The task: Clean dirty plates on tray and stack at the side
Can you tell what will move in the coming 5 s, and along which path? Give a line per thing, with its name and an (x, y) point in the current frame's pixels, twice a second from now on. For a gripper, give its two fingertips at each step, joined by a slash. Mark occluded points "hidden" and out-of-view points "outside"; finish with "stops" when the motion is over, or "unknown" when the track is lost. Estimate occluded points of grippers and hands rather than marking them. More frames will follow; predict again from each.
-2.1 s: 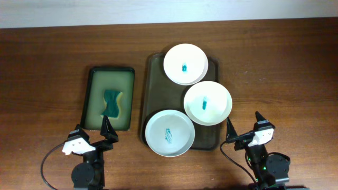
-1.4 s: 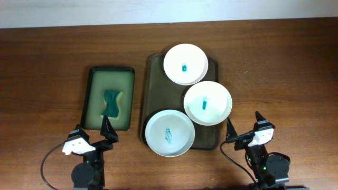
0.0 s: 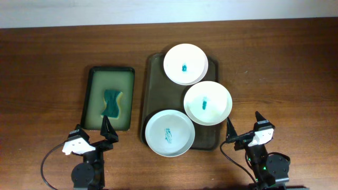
green and yellow sponge: (112, 104) (112, 104) (112, 104) (112, 104) (112, 104) (113, 99) (129, 97) (190, 95) (192, 99) (191, 100) (189, 99)
cream white plate: (208, 103) (208, 103) (208, 103) (208, 103) (208, 103) (208, 103) (208, 103) (210, 102) (205, 102) (203, 103) (201, 104)
robot's left gripper: (80, 125)/(104, 116) (89, 121)/(114, 117) (85, 103)/(113, 101) (96, 98)/(120, 94) (108, 103)/(118, 102) (110, 97)/(120, 96) (122, 82)/(122, 82) (192, 93)/(192, 93) (201, 102)/(201, 102) (215, 102)/(215, 102) (184, 95)/(184, 95)
robot's right gripper: (228, 118)/(255, 112) (227, 118)/(253, 111) (236, 115)/(266, 105) (215, 103)/(238, 94) (214, 106)/(228, 104) (215, 107)/(227, 105) (223, 102)/(233, 103) (231, 104)/(231, 104) (227, 107)/(227, 107) (228, 107)/(228, 107) (223, 107)/(223, 107)

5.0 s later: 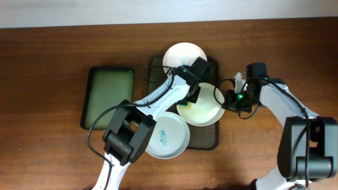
green and yellow sponge: (189, 99) (132, 78) (120, 94) (116, 100) stops
cream white plate: (201, 104) (212, 96) (204, 96) (202, 95) (203, 94) (203, 93) (206, 93) (210, 93) (210, 94) (210, 95) (210, 97)
robot's left gripper: (184, 95)/(184, 95) (128, 74)/(128, 74) (114, 94)/(115, 94) (100, 82)/(124, 78) stops
robot's right gripper: (223, 107)/(223, 107) (238, 97)/(238, 97) (231, 92)/(231, 92) (229, 94)/(229, 94) (229, 91)/(229, 91) (228, 89)/(228, 89) (229, 94)/(229, 94) (224, 92)/(224, 92) (224, 92)/(224, 92) (222, 91)/(223, 91) (226, 93)/(226, 93)

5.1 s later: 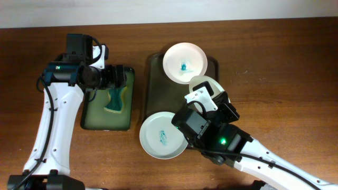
green and yellow sponge: (116, 100) (116, 100) (116, 100) (116, 100) (116, 100) (116, 100) (116, 100) (116, 101) (130, 103) (151, 106) (173, 108)
cream white plate: (210, 98) (223, 99) (251, 100) (256, 106) stops
pale blue plate: (164, 135) (164, 135) (164, 135) (164, 135) (168, 136) (180, 120) (187, 110) stops
robot's left gripper: (99, 82)/(125, 78) (99, 82)/(125, 78) (99, 82)/(125, 78) (99, 82)/(125, 78) (99, 83)/(126, 78) (100, 85)/(126, 81) (113, 102)/(118, 102) (110, 95)/(118, 94) (117, 103)/(117, 103) (141, 77)/(141, 77) (178, 102)/(178, 102)
robot's right gripper: (225, 94)/(225, 93) (250, 100)/(250, 100) (271, 105)/(283, 114) (191, 128)/(199, 125) (189, 129)/(190, 129) (206, 111)/(211, 112) (212, 106)/(222, 106) (215, 107)/(225, 106) (216, 107)/(224, 107) (209, 107)/(214, 107) (208, 109)/(208, 109)

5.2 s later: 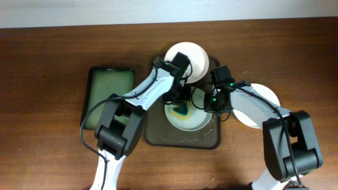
green and yellow sponge: (181, 109) (188, 110) (184, 109) (181, 109) (187, 112) (164, 101) (114, 91) (119, 101) stops
pale blue plate: (189, 109) (191, 108) (190, 107) (186, 106) (186, 105) (185, 104) (185, 104) (186, 106) (188, 105) (191, 101) (194, 99)
robot's left gripper: (185, 104)/(185, 104) (196, 106)/(196, 106) (188, 108)/(188, 108) (185, 100)/(185, 100) (190, 107)/(190, 107) (161, 94)/(161, 94) (112, 84)/(112, 84) (105, 89)/(126, 88) (94, 74)/(122, 73) stops
robot's right gripper: (210, 108)/(210, 108) (214, 107)/(214, 107) (209, 107)/(209, 107) (209, 108)/(209, 108) (209, 108)/(209, 108) (207, 108)/(207, 108) (207, 109)/(207, 109) (207, 109)/(207, 109) (210, 100)/(210, 100) (210, 98)/(210, 98) (213, 97)/(213, 97)

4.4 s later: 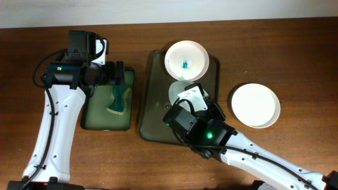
pale blue plate: (190, 102) (193, 100) (197, 97) (201, 94) (240, 99) (260, 103) (256, 106) stops
pinkish white plate: (187, 61) (187, 61) (187, 61) (187, 61) (187, 61) (187, 61) (187, 61) (186, 68) (181, 96) (172, 107) (165, 112)
robot's right gripper: (210, 98)/(210, 98) (213, 97)/(213, 97) (219, 94)/(219, 94) (221, 94)/(221, 94) (265, 101)/(265, 101) (272, 116)/(281, 126) (221, 65)/(238, 66) (204, 69)/(209, 69) (210, 92)/(210, 92) (196, 109)/(200, 110) (185, 103)/(192, 100)

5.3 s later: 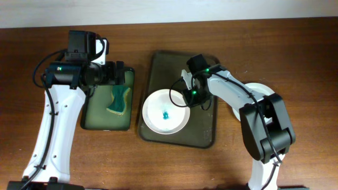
green and yellow sponge: (119, 100) (119, 100) (119, 100) (118, 101) (118, 96) (150, 91) (167, 98) (173, 106) (179, 101) (194, 111) (195, 112)
pinkish white plate: (166, 111) (179, 105) (183, 107) (184, 108) (184, 108) (183, 109) (184, 109) (185, 110) (186, 107) stops
robot's left gripper: (94, 74)/(122, 73) (99, 81)/(127, 79) (102, 79)/(129, 78) (115, 101)/(124, 100) (119, 98)/(119, 98) (146, 87)/(146, 87) (184, 102)/(184, 102) (173, 104)/(173, 104) (179, 100)/(179, 100) (197, 113)/(197, 113) (195, 109)/(195, 109)
robot's right gripper: (186, 104)/(189, 103) (197, 106)/(197, 106) (202, 110)/(208, 111) (202, 108)/(210, 108) (212, 103)/(220, 104) (205, 110)/(209, 110) (206, 112)/(206, 112) (207, 112)/(207, 112) (208, 112)/(208, 112) (208, 112)/(208, 112) (210, 111)/(210, 111)

